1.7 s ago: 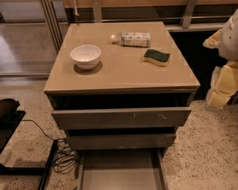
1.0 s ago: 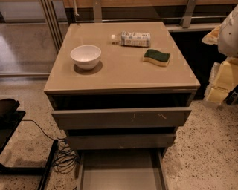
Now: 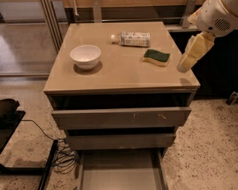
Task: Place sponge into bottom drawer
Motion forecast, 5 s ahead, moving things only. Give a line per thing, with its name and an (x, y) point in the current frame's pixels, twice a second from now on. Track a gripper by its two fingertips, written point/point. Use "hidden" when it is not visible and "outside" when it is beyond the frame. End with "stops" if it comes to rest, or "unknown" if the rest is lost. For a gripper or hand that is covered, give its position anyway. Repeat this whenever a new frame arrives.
robot gripper: (181, 71)/(181, 62) (177, 69)/(177, 61) (168, 66)/(169, 58) (160, 65)/(162, 57) (159, 66)/(161, 58) (157, 68)/(159, 59) (155, 69)/(157, 59) (153, 69)/(156, 58) (152, 66)/(156, 57) (153, 65)/(156, 57) (153, 65)/(157, 57)

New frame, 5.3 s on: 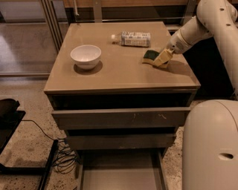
green and yellow sponge: (156, 59) (167, 57) (179, 55) (186, 61) (182, 84) (168, 108) (167, 112) (153, 123) (142, 140) (137, 151) (134, 156)
robot gripper: (154, 65)/(157, 57) (165, 64)/(170, 53) (176, 62)/(183, 48) (183, 69)/(190, 53) (180, 93)/(187, 74) (167, 118)/(172, 99) (166, 121)/(171, 103) (152, 132)/(157, 114) (141, 148)/(146, 131) (135, 158)/(140, 142) (132, 164)/(137, 148)

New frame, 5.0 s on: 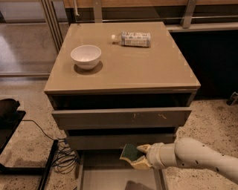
green and yellow sponge: (134, 156) (132, 159) (130, 161) (129, 165) (130, 170) (130, 172) (129, 172) (129, 174) stops
robot gripper: (132, 164)/(137, 148) (130, 166)/(135, 151) (128, 168)/(133, 154) (127, 171)/(131, 158) (127, 177)/(131, 163) (127, 178)/(131, 166) (127, 179)/(131, 166) (126, 180)/(131, 168) (125, 181)/(131, 169) (124, 180)/(131, 169) (124, 182)/(132, 167)

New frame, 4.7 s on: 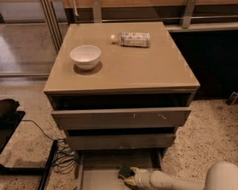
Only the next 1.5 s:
robot gripper: (124, 180)/(131, 168) (124, 183)/(133, 166) (123, 186)/(136, 164) (123, 189)/(138, 162)

